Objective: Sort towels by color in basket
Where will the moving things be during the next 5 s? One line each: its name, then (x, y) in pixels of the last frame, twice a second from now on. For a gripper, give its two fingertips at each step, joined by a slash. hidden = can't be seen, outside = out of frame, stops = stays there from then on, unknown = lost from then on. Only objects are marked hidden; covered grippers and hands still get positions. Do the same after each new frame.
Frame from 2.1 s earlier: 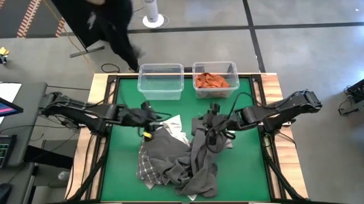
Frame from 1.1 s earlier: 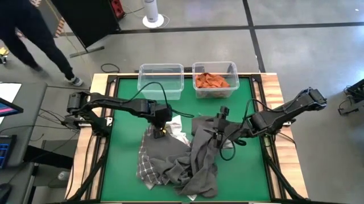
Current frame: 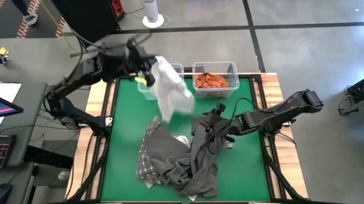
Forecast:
plain white towel: (170, 89) (163, 67) (155, 58) (162, 64) (168, 74) (167, 81) (166, 87) stops
robot's left gripper: (161, 56)/(161, 57) (146, 20)/(146, 20) (140, 7)/(140, 7) (173, 35)/(173, 35) (169, 54)/(169, 54) (158, 72)/(158, 72) (155, 74)/(155, 74) (166, 74)/(166, 74) (167, 81)/(167, 81) (167, 86)/(167, 86) (166, 89)/(168, 89)
robot's right gripper: (199, 123)/(202, 113) (205, 119)/(208, 110) (203, 120)/(207, 111) (203, 120)/(207, 111) (205, 126)/(208, 117) (205, 126)/(208, 116) (204, 122)/(207, 113) (202, 122)/(206, 112) (209, 118)/(212, 108) (209, 119)/(212, 109) (209, 123)/(213, 113)

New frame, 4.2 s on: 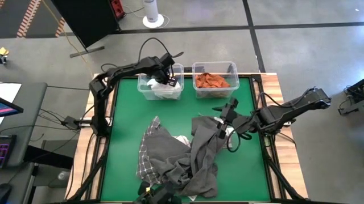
robot's left gripper: (167, 83)/(167, 83) (167, 89)/(167, 89) (166, 89)/(169, 90) (167, 84)/(172, 87) (167, 74)/(172, 77) (163, 60)/(168, 65) (165, 59)/(170, 65) (174, 91)/(176, 99) (172, 114)/(172, 122) (183, 134)/(181, 141) (185, 135)/(184, 141)
robot's right gripper: (208, 118)/(212, 108) (209, 122)/(212, 113) (209, 123)/(212, 113) (210, 125)/(213, 115) (210, 125)/(213, 115) (211, 122)/(215, 112) (212, 118)/(216, 109) (214, 120)/(219, 111) (217, 117)/(222, 108) (217, 113)/(222, 104) (216, 113)/(222, 105)

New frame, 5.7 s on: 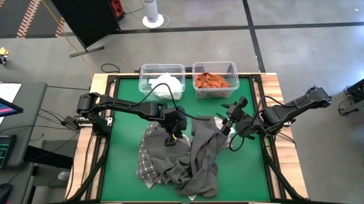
white towel with red grid: (182, 147) (179, 108) (162, 83) (156, 62) (149, 47) (155, 37) (163, 42) (165, 55) (166, 68) (166, 74) (166, 75)
dark gray towel: (169, 156) (177, 138) (173, 141) stops
dark gray towel: (203, 162) (204, 153) stops
gray checkered towel: (155, 157) (160, 138) stops
robot's left gripper: (182, 137)/(182, 138) (178, 101)/(178, 101) (143, 52)/(144, 52) (128, 20)/(128, 20) (114, 0)/(114, 0) outside outside (156, 23)/(156, 23) (157, 50)/(157, 50) (158, 70)/(158, 70) (161, 79)/(161, 79)

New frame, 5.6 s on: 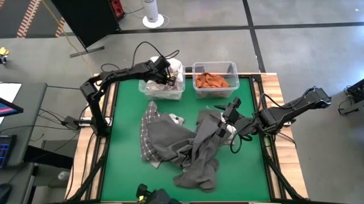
white towel with red grid: (165, 76) (166, 76) (167, 76) (167, 77) (166, 78) (165, 80) (165, 80) (165, 80) (165, 82) stops
robot's left gripper: (167, 80)/(167, 80) (169, 93)/(169, 93) (169, 94)/(170, 94) (168, 96)/(170, 97) (164, 92)/(168, 94) (164, 84)/(169, 87) (163, 63)/(168, 65) (164, 66)/(168, 68) (161, 78)/(164, 81) (165, 89)/(168, 92) (165, 91)/(168, 95)

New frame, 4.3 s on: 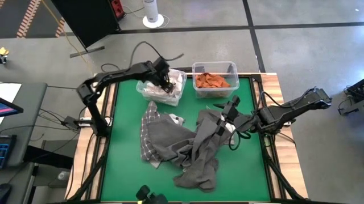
robot's left gripper: (164, 83)/(168, 86) (165, 93)/(168, 96) (163, 79)/(167, 82) (163, 66)/(168, 69) (170, 84)/(175, 87) (170, 89)/(174, 92) (164, 75)/(167, 79) (169, 105)/(169, 111) (169, 127)/(168, 133) (168, 122)/(167, 128) (164, 118)/(163, 125)
robot's right gripper: (208, 113)/(213, 104) (208, 115)/(213, 106) (208, 116)/(213, 107) (208, 116)/(213, 107) (208, 116)/(213, 107) (209, 119)/(213, 110) (209, 119)/(213, 110) (200, 125)/(203, 116) (198, 128)/(200, 119) (188, 131)/(190, 122) (184, 138)/(184, 131)

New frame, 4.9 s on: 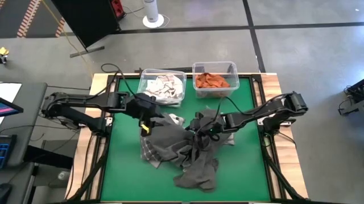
dark gray towel: (173, 141) (174, 139) (191, 107) (210, 67) (227, 51) (226, 50) (223, 46) (224, 62) (222, 68) (221, 73) (221, 74)
robot's left gripper: (164, 119)/(163, 125) (163, 117)/(163, 123) (170, 111)/(170, 118) (173, 107)/(174, 114) (173, 107)/(174, 114) (172, 105)/(173, 112) (168, 103)/(170, 110) stops
robot's right gripper: (184, 138)/(184, 130) (186, 128)/(186, 128) (201, 84)/(201, 84) (224, 33)/(225, 32) (247, 20)/(248, 20) (240, 9)/(240, 9) (237, 13)/(238, 13) (227, 47)/(227, 47) (211, 72)/(211, 72) (205, 79)/(206, 79) (211, 77)/(212, 76)

